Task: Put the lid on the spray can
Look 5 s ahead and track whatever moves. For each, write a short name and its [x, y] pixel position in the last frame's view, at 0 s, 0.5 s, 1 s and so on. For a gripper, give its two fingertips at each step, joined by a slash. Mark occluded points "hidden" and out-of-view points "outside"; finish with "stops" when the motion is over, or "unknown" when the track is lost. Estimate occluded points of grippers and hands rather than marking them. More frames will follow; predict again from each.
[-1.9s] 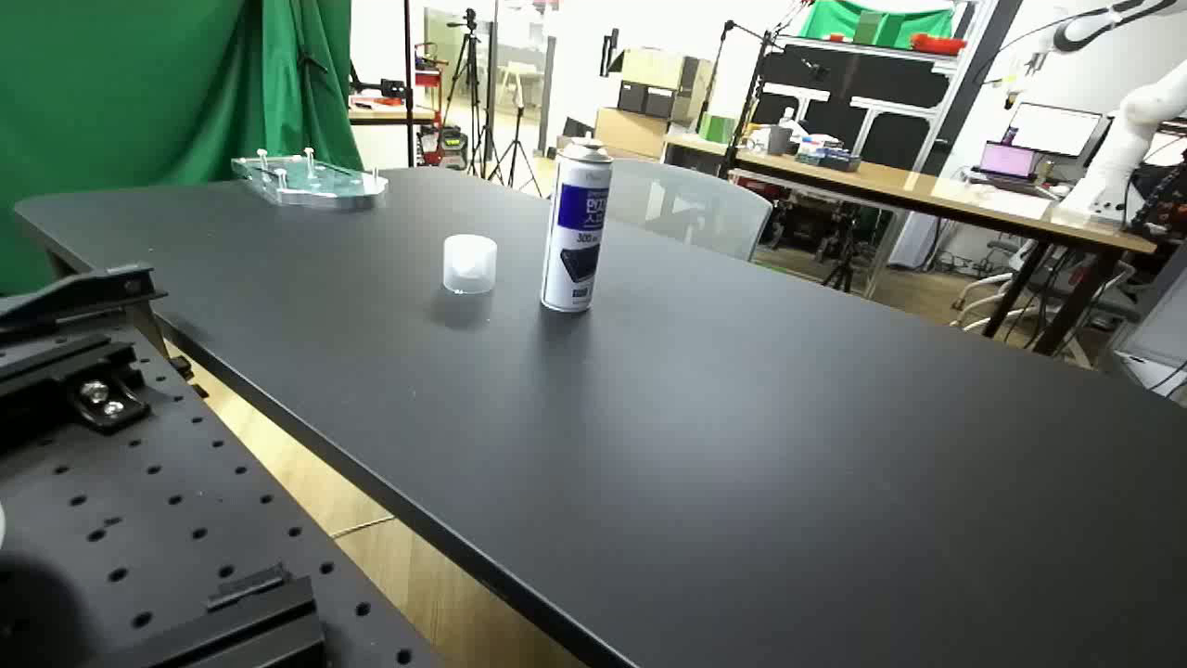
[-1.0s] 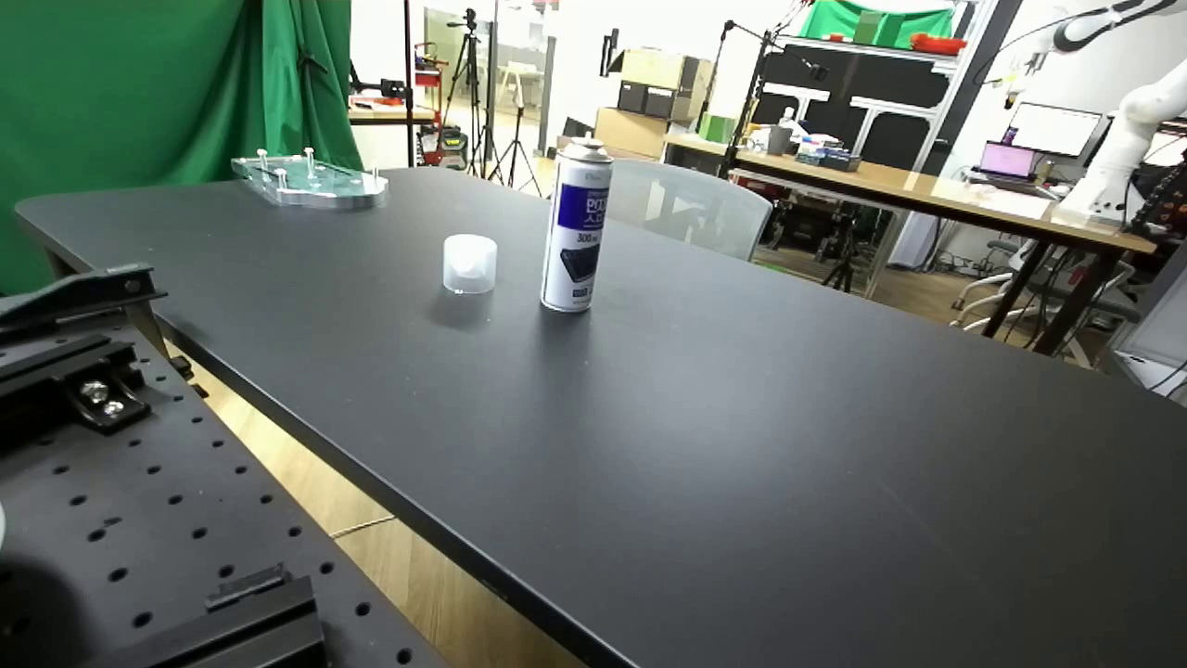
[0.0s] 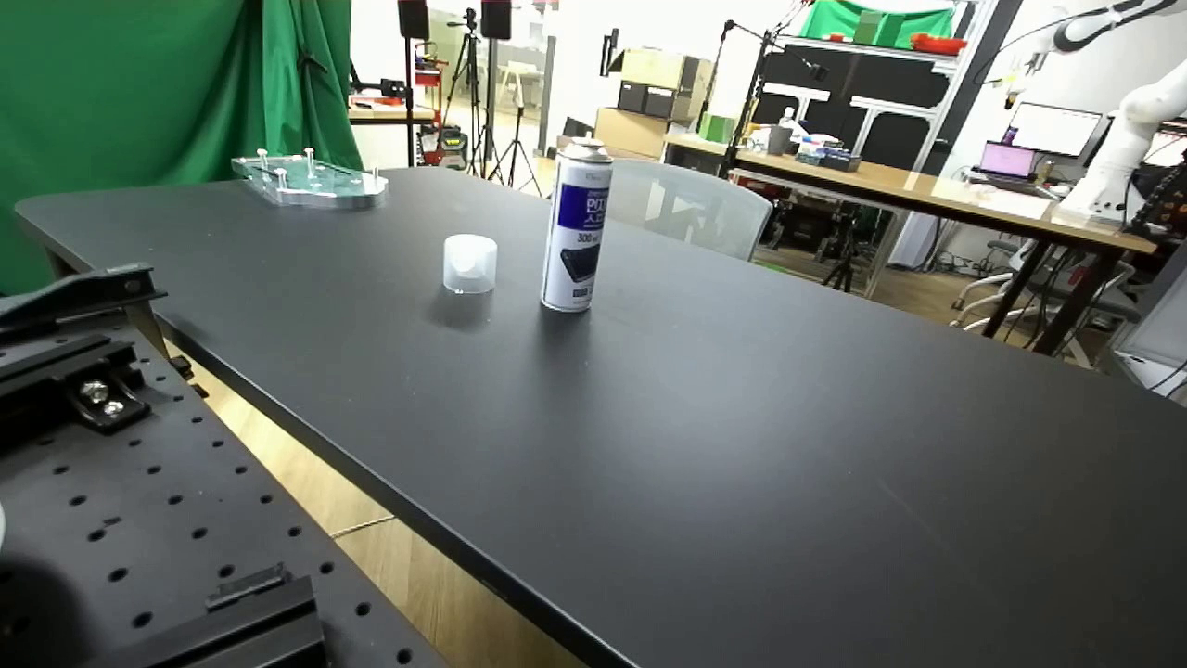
translucent white lid: [469, 263] [469, 263] [469, 263] [469, 263] [469, 263] [472, 264] [477, 265] [477, 265] [469, 260] [478, 239] [493, 183]
black robot gripper: [415, 39]/[495, 39] [397, 80]/[475, 86] [365, 141]/[443, 154] [340, 213]/[414, 236] [359, 253]/[429, 279] [396, 260]/[463, 285] [431, 257]/[495, 280] [440, 259]/[503, 280] [443, 262]/[486, 275] [452, 244]/[496, 256] [464, 191]/[513, 199]

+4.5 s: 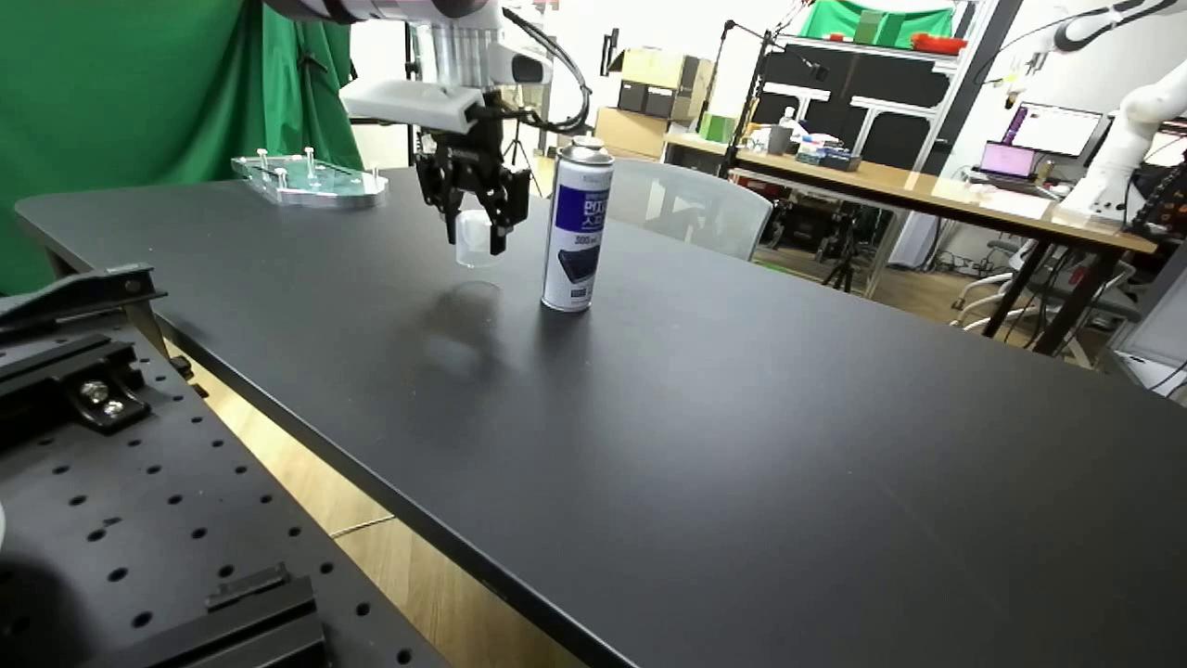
translucent white lid: [478, 238] [494, 180] [509, 122] [540, 78] [579, 43] [594, 58] [593, 76] [588, 97] [588, 98] [583, 107] [578, 112]
black robot gripper: [452, 243]/[497, 254] [465, 187]/[514, 195] [477, 132]/[531, 137] [506, 89]/[563, 90] [546, 55]/[605, 51] [562, 66]/[620, 64] [563, 83]/[619, 81] [557, 102]/[613, 104] [555, 102]/[612, 104] [548, 111]/[605, 114] [544, 113]/[599, 119]

